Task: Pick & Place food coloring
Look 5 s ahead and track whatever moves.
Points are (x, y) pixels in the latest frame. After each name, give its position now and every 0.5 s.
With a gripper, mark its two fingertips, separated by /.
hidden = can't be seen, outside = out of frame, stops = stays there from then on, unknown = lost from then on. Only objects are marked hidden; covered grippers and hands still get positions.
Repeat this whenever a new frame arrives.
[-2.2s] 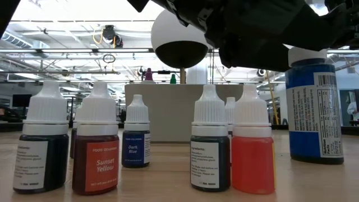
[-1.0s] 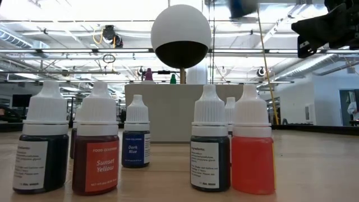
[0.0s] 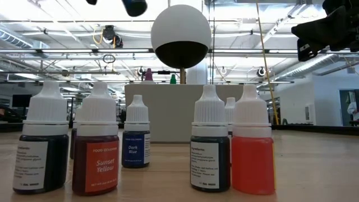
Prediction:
large blue food coloring bottle: (134, 3) (148, 31) (163, 59) (174, 82) (175, 89) (175, 96) (175, 102) stops
robot's left gripper: outside (172, 22)/(174, 17) (185, 58)/(187, 55) (180, 71)/(182, 70) (182, 82)/(184, 81) (187, 74)/(190, 69) outside (94, 57)/(91, 56) (103, 80)/(103, 80) (114, 78)/(114, 78) (110, 85)/(109, 85)
robot's right gripper: (294, 30)/(294, 30) (291, 32)/(291, 32) (291, 34)/(291, 34) (291, 34)/(291, 34) (291, 35)/(291, 35) (291, 35)/(291, 35) (291, 37)/(291, 37) (280, 44)/(280, 44) (269, 41)/(269, 41) (213, 30)/(213, 34) (182, 58)/(185, 65)

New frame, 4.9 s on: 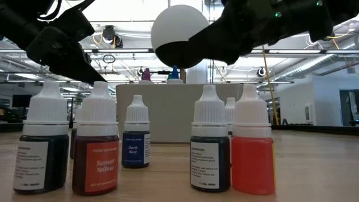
robot's right gripper: (186, 49)/(187, 57) (176, 77)/(181, 81) (176, 79)/(181, 83) (174, 83)/(178, 87) (172, 85)/(177, 88) (171, 81)/(176, 85) (172, 68)/(177, 72) (169, 23)/(173, 31) (156, 56)/(164, 55) (171, 72)/(182, 71) (169, 85)/(180, 89)

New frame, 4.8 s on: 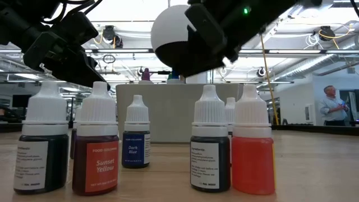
large purple-capped bottle: (146, 103) (146, 103) (146, 103) (146, 103) (155, 103) stops
robot's left gripper: (113, 90)/(112, 90) (113, 89)/(112, 89) (114, 88)/(113, 87) (122, 109)/(121, 109) (135, 115)/(134, 116) (136, 116)/(135, 117) (136, 115)/(136, 115) (136, 115)/(136, 115) (134, 115)/(133, 116) (109, 79)/(107, 78) (92, 40)/(89, 39)
robot's right gripper: (173, 78)/(184, 78) (167, 81)/(176, 85) (167, 82)/(176, 85) (170, 90)/(179, 91) (170, 91)/(178, 92) (170, 90)/(175, 91) (167, 87)/(171, 89) (165, 86)/(173, 89) (190, 24)/(194, 32) (254, 38)/(254, 38) (262, 45)/(262, 45)

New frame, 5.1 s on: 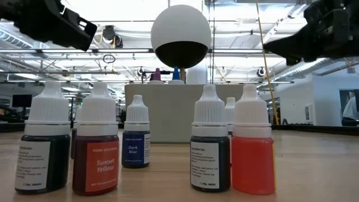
robot's left gripper: (91, 42)/(87, 41) (82, 49)/(81, 49) (86, 57)/(84, 57) stops
robot's right gripper: (264, 46)/(264, 46) (260, 25)/(260, 25) outside outside outside (249, 57)/(244, 65) (234, 83)/(232, 88) (230, 116)/(228, 119) (232, 117)/(229, 120) (223, 107)/(220, 112) (211, 129)/(211, 130)

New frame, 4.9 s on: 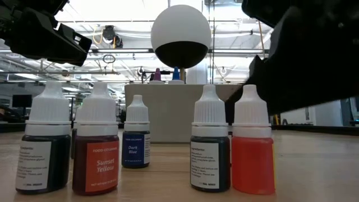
small dark white-capped bottle: (231, 132) (231, 132) (229, 95) (226, 48) (224, 10) hidden hidden hidden hidden hidden hidden
robot's left gripper: (88, 57)/(83, 56) (91, 58)/(86, 57) (91, 58)/(86, 57) (91, 58)/(86, 57) (91, 58)/(86, 57) (91, 58)/(86, 57) (91, 58)/(86, 57) (91, 58)/(86, 57) (91, 57)/(87, 56) (93, 49)/(89, 47) (55, 35)/(54, 34)
robot's right gripper: (215, 128)/(214, 129) (213, 141)/(213, 139) (210, 137)/(210, 136) (211, 94)/(211, 96) (208, 19)/(209, 20) (203, 85)/(204, 85) (196, 109)/(197, 109) (196, 110)/(198, 110) (200, 93)/(202, 95) (221, 24)/(220, 28) (265, 29)/(265, 29)

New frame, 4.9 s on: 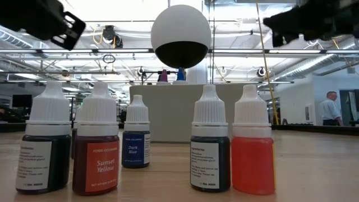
small dark white-capped bottle: (81, 131) (81, 131) (81, 131) (108, 147) (111, 151) stops
small Dark Blue bottle: (136, 132) (136, 132) (136, 132) (143, 132) stops
robot's left gripper: (68, 29)/(66, 28) (67, 33)/(64, 31) (96, 90)/(65, 76) (102, 116)/(74, 116) (44, 93)/(6, 82) outside outside outside outside outside outside
robot's right gripper: (263, 22)/(262, 22) (265, 46)/(265, 46) (267, 57)/(267, 57) (267, 47)/(267, 47) stops

